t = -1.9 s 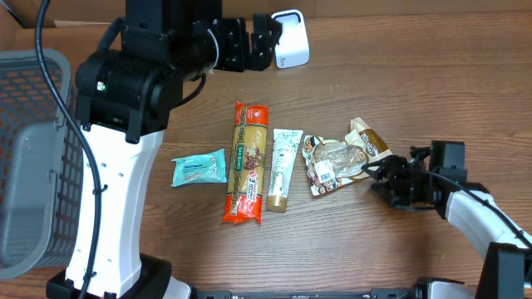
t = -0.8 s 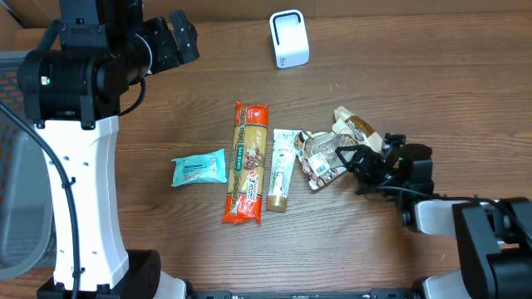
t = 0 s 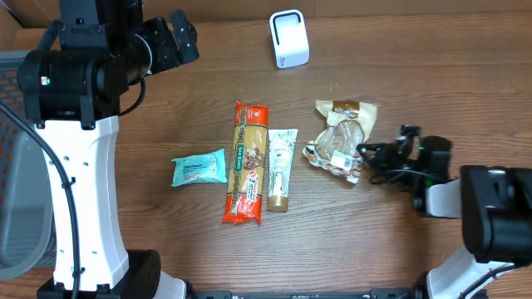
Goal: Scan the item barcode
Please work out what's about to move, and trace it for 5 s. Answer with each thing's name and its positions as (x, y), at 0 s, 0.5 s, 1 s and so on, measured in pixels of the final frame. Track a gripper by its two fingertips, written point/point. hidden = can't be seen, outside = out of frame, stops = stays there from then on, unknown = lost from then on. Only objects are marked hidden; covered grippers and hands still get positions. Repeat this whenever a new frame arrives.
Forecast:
beige and brown snack pouch: (342, 140) (335, 149) (325, 143) (329, 146) (333, 150) (337, 159) (342, 173) (347, 185) (354, 189) (360, 194) (360, 194)
right gripper: (357, 148)/(364, 159) (352, 154)/(358, 164) (326, 140)/(343, 157) (332, 144)/(345, 156) (339, 148)/(347, 156) (343, 150)/(349, 156) (346, 151)/(352, 157) (350, 152)/(358, 159) (362, 156)/(379, 164) (374, 159)/(399, 169) (346, 158)/(363, 163)

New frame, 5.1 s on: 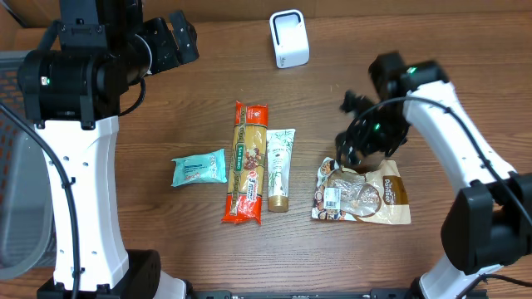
beige and brown snack pouch: (360, 194) (359, 197) (346, 188) (343, 178) (344, 173) (339, 165) (346, 128) (353, 91) (345, 41) (327, 18) (309, 22)
right gripper: (339, 159)/(354, 163) (335, 184)/(344, 197) (334, 175)/(341, 180) (335, 163)/(343, 167) (336, 163)/(347, 167) (339, 163)/(344, 165) (346, 130)/(351, 133) (350, 94)/(354, 98) (337, 39)/(342, 43) (317, 14)/(322, 17) (300, 20)/(305, 23)

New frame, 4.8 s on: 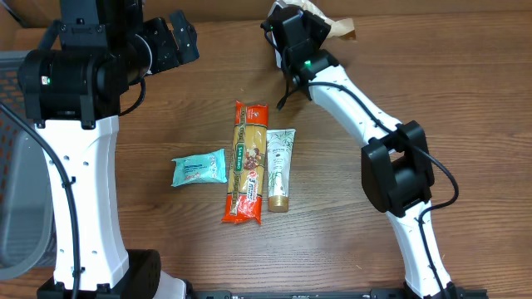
beige and brown snack pouch: (312, 20) (304, 25) (340, 31) (375, 38) (420, 55) (431, 90) (431, 120) (431, 144) stops
white tube with gold cap: (279, 169) (279, 169) (279, 169) (279, 169) (279, 169) (279, 169) (279, 169) (280, 169) (282, 169) (283, 169) (296, 165)
right gripper: (304, 17)/(309, 20) (293, 25)/(299, 27) (325, 33)/(331, 37) (358, 42)/(363, 46) (405, 58)/(410, 62) (425, 80)/(434, 89) (431, 98)/(446, 113) (422, 118)/(441, 136) (348, 145)/(368, 154) (274, 173)/(294, 172) (288, 164)/(308, 164)

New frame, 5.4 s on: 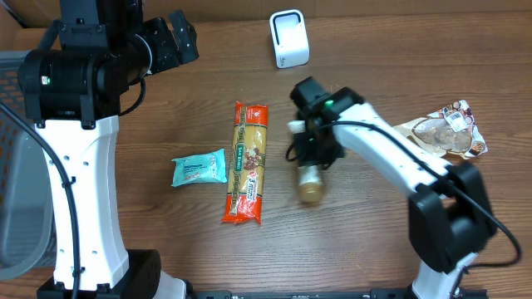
white tube with gold cap: (307, 161) (352, 162) (340, 165) (327, 167) (325, 168) (327, 169) (317, 169) (308, 170) (312, 171) (310, 172) (296, 172)
right gripper: (299, 158)/(318, 158) (324, 176)/(326, 128) (311, 173)/(320, 142) (300, 159)/(319, 154) (320, 159)/(343, 162) (324, 178)/(343, 179) (311, 185)/(330, 185) (296, 191)/(315, 190) (285, 180)/(307, 182) (301, 163)/(323, 167) (296, 170)/(317, 173)

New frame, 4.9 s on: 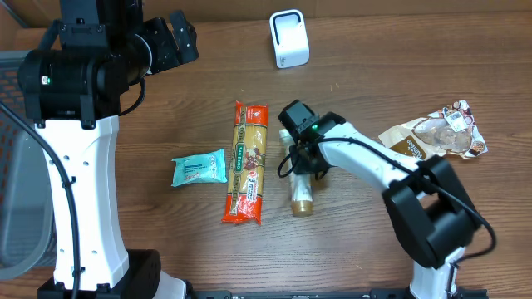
white tube with gold cap: (298, 172) (287, 174) (287, 174) (285, 175) (276, 183) (274, 183) (285, 181) (317, 177) (329, 169) (324, 174) (324, 174)
right gripper: (295, 170)/(316, 173) (298, 170)/(319, 174) (285, 162)/(303, 165) (283, 173)/(299, 175) (279, 182)/(291, 189) (268, 181)/(282, 187) (278, 183)/(295, 184) (304, 184)/(325, 184) (303, 183)/(324, 181) (286, 188)/(308, 186) (276, 189)/(301, 189)

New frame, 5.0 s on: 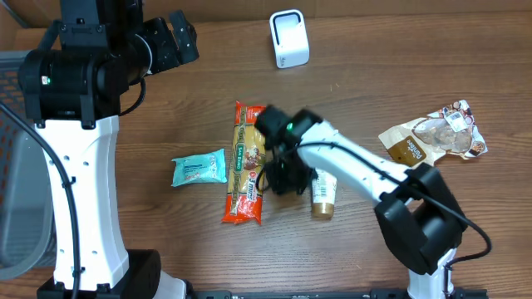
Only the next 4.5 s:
white tube with gold cap: (324, 174) (326, 166) (327, 158) (329, 153) (329, 154) (328, 157) (319, 158) (319, 140) (317, 74) (318, 25)
right gripper: (276, 189)/(301, 189) (293, 178)/(316, 180) (310, 166)/(330, 170) (320, 158)/(339, 165) (321, 154)/(339, 167) (322, 158)/(337, 167) (312, 162)/(325, 166) (311, 147)/(322, 150) (309, 80)/(319, 83) (311, 26)/(320, 29)

